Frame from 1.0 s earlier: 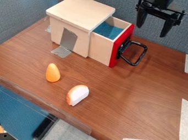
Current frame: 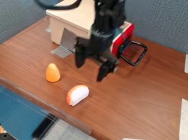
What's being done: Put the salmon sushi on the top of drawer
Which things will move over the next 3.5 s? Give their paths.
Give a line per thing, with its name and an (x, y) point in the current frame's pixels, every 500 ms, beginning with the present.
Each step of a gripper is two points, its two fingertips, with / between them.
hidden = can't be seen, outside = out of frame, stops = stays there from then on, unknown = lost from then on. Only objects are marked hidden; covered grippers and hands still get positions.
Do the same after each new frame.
salmon sushi toy: (78, 95) (78, 95) (77, 95) (78, 92) (83, 77) (84, 56) (83, 32) (82, 12)
black robot gripper: (78, 68)/(98, 82) (72, 76)/(92, 89) (67, 83)/(86, 97) (64, 87)/(82, 100) (72, 74)/(89, 83) (75, 55)/(91, 61) (74, 32)/(89, 37) (74, 13)/(88, 17)

